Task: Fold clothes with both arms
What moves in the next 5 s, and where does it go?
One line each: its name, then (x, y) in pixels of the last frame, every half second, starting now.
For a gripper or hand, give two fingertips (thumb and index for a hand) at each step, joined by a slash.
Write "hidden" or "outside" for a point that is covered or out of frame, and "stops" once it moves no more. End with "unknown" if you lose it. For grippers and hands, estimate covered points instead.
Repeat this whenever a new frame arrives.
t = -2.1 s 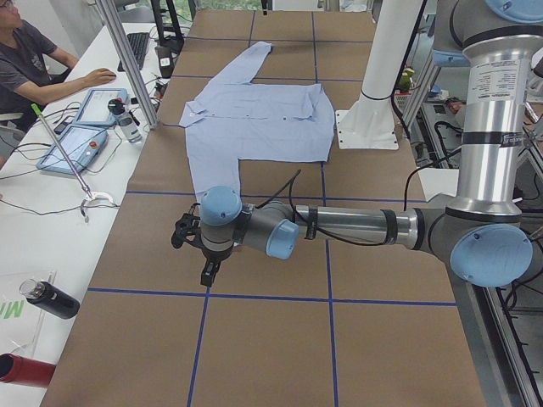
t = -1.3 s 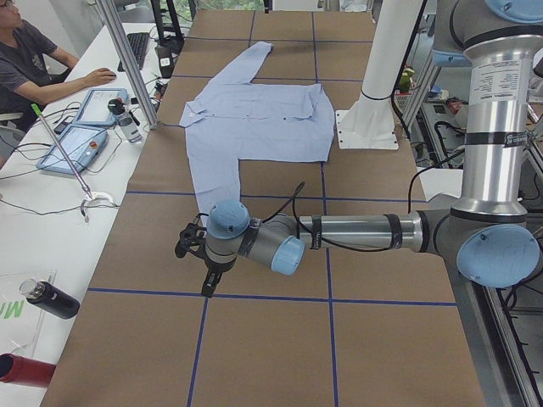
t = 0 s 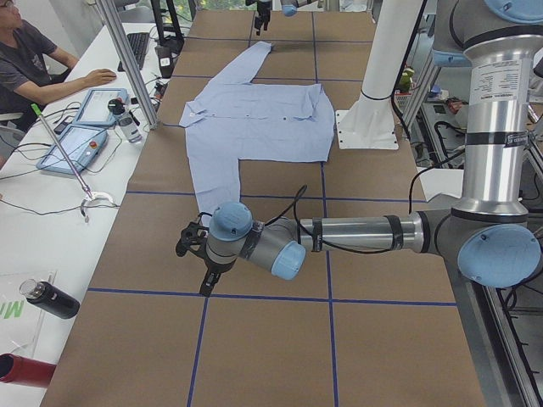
robot's left gripper: (208, 289)/(222, 262) (208, 288)/(221, 261) (208, 288)/(221, 260) (207, 288)/(221, 260) (207, 288)/(221, 260) (207, 287)/(221, 260) (206, 284)/(220, 257) (206, 281)/(220, 254) stops
robot's right gripper: (259, 36)/(265, 32) (264, 43)/(272, 40) (266, 45)/(275, 42) (267, 45)/(275, 42) (267, 46)/(274, 43) (268, 47)/(273, 45) (269, 45)/(269, 45) (251, 45)/(251, 45) (230, 62)/(231, 62) (224, 85)/(224, 85) (221, 100)/(221, 99)

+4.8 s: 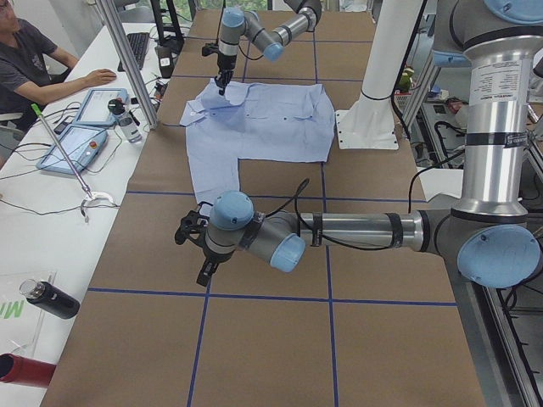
robot's left gripper: (205, 279)/(220, 252) (205, 279)/(219, 252) (204, 278)/(219, 251) (206, 273)/(219, 247) (205, 261)/(213, 236) (211, 251)/(215, 230) (220, 252)/(222, 237) (219, 253)/(222, 239) (217, 253)/(220, 240) (218, 253)/(220, 244) (217, 239)/(217, 239)
robot's right gripper: (222, 95)/(222, 95) (220, 102)/(220, 102) (217, 105)/(223, 100) (218, 97)/(229, 91) (228, 82)/(238, 77) (233, 75)/(241, 70) (234, 72)/(242, 67) stops

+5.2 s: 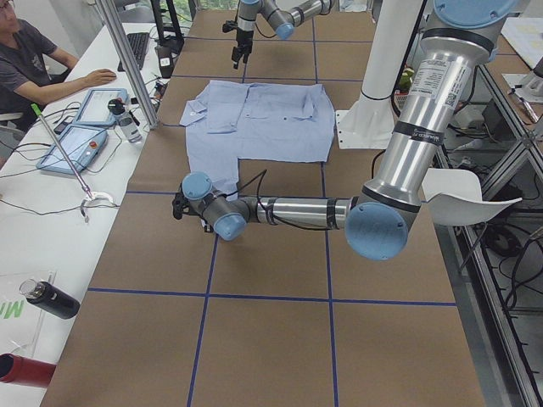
light blue shirt: (249, 135) (251, 130) (254, 126) (256, 124) (258, 122) stops
person's hand: (107, 70)/(116, 74) (107, 70)/(116, 74) (107, 70)/(116, 74) (107, 70)/(116, 74) (107, 70)/(116, 74) (107, 70)/(116, 74) (107, 70)/(116, 74) (107, 70)/(116, 74) (101, 66)/(110, 69) (87, 56)/(95, 58) (73, 46)/(80, 46)
robot's left gripper: (214, 222)/(214, 222) (207, 165)/(207, 164) (218, 121)/(218, 121) (223, 91)/(223, 91) (229, 77)/(229, 77) (236, 74)/(236, 74) (243, 73)/(243, 73) (247, 75)/(244, 70) (249, 75)/(240, 61) (254, 91)/(247, 75) (250, 90)/(244, 73)
robot's right gripper: (236, 69)/(244, 64) (236, 64)/(243, 58) (236, 56)/(242, 49) (237, 56)/(243, 48) (238, 54)/(244, 47) (240, 48)/(246, 42) (241, 47)/(246, 41) (241, 48)/(246, 41) (247, 59)/(254, 53) (270, 76)/(279, 71) (299, 84)/(309, 79)

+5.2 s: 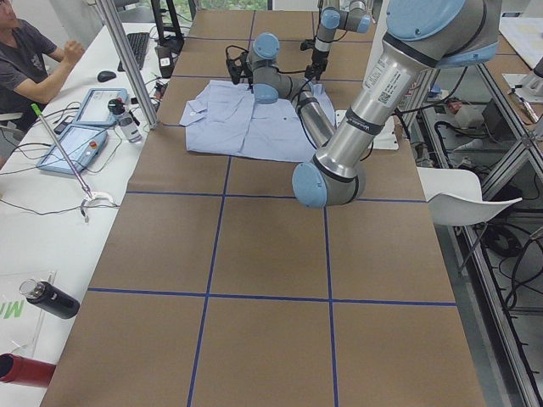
person's hand: (68, 42)/(74, 42) (20, 24)/(20, 17) (14, 22)/(13, 16) stops
robot's left gripper: (249, 89)/(242, 71) (248, 87)/(242, 69) (248, 87)/(242, 69) (248, 88)/(242, 70) (262, 98)/(255, 81) (292, 130)/(284, 115) (317, 148)/(309, 136) (327, 155)/(319, 145) (334, 161)/(326, 152) (335, 160)/(330, 153) (331, 158)/(329, 155)
robot's right gripper: (308, 85)/(317, 80) (313, 81)/(321, 78) (314, 87)/(324, 84) (317, 88)/(321, 86) (322, 81)/(322, 81) stops

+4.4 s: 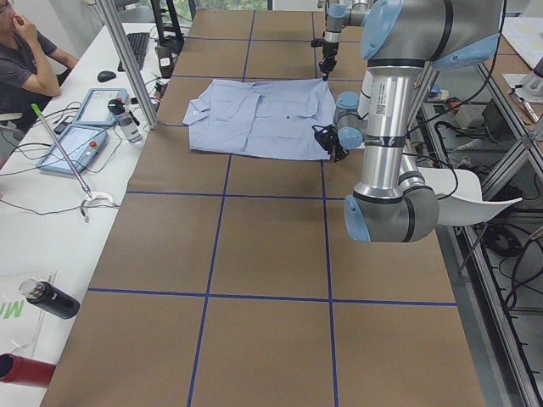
light blue shirt: (261, 119) (261, 119) (261, 119) (261, 119) (261, 119) (263, 118) (259, 118) (251, 118) (243, 118) (236, 117) (234, 118)
robot's left gripper: (336, 161)/(329, 154) (332, 157)/(330, 155) (331, 161)/(325, 154) (329, 161)/(325, 155) (327, 155)/(327, 155) (331, 147)/(331, 147) (322, 133)/(321, 132) (281, 127)/(281, 127) (244, 130)/(244, 130) (216, 136)/(216, 136) (203, 139)/(203, 138)
robot's right gripper: (325, 81)/(325, 81) (324, 81)/(325, 81) (324, 80)/(324, 80) (324, 80)/(324, 80) (324, 80)/(324, 80) (323, 79)/(323, 78) (319, 72)/(319, 72) (307, 67)/(307, 67) (279, 66)/(280, 66) (254, 66)/(255, 66) (240, 71)/(241, 71)

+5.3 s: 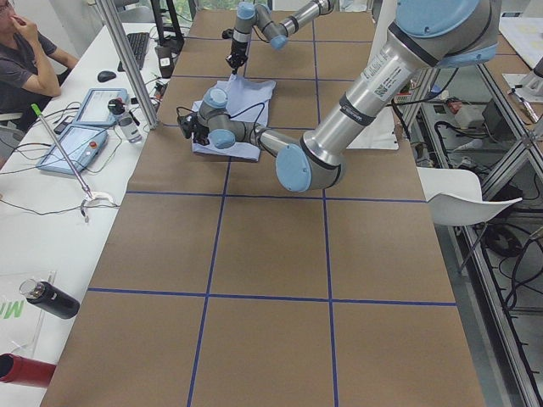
light blue shirt: (233, 118) (232, 118) (231, 118) (230, 118) (230, 118) (230, 118) (230, 118) (235, 117) (257, 113) (280, 108) (292, 106)
robot's left gripper: (196, 142)/(195, 141) (192, 143)/(192, 143) (191, 145)/(186, 133) (193, 139)/(187, 125) (193, 137)/(187, 123) (193, 138)/(187, 123) (194, 140)/(188, 125) (194, 139)/(188, 125) (195, 138)/(189, 124) (209, 133)/(203, 118) (239, 130)/(233, 115)
robot's right gripper: (234, 74)/(234, 74) (227, 78)/(228, 77) (218, 76)/(228, 74) (234, 63)/(247, 63) (259, 75)/(271, 73) (269, 83)/(279, 80) (265, 89)/(276, 86) (269, 89)/(271, 88) (288, 84)/(288, 84) (335, 87)/(336, 86) (344, 87)/(348, 82)

